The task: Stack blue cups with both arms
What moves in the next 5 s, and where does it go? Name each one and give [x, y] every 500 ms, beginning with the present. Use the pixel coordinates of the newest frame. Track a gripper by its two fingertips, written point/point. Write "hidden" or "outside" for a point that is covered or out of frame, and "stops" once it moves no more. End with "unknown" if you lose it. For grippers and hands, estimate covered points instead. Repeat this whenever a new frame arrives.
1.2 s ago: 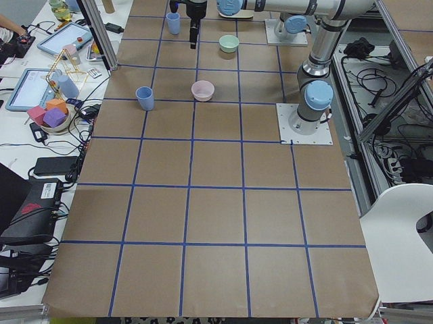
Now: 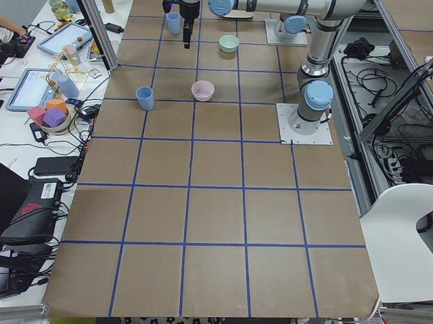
blue cup: [145, 99] [145, 99] [145, 99] [145, 99] [150, 84] [163, 68] [185, 56] [193, 58] [200, 59] stops
blue cup: [173, 23] hidden hidden [173, 23] hidden hidden hidden hidden hidden [192, 20] [199, 30]
left gripper: [187, 49]/[187, 45] [161, 65]/[159, 61] [147, 81]/[143, 76] [145, 96]/[139, 91] [150, 81]/[146, 77] [164, 61]/[161, 59] [184, 49]/[182, 47] [189, 49]/[187, 46] [194, 49]/[191, 44] [195, 43]/[192, 38] [198, 44]/[196, 39]
right gripper: outside outside outside [177, 17]/[175, 14] outside outside outside outside outside [193, 14]/[191, 12] [199, 24]/[197, 22]

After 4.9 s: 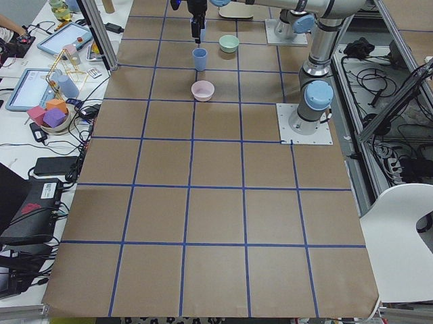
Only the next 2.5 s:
blue cup: [199, 30] [198, 36] [197, 41] [197, 45] [198, 48] [199, 51]
right gripper: [200, 24]/[198, 22] [198, 29]/[196, 27] [197, 35]/[195, 33] outside outside outside

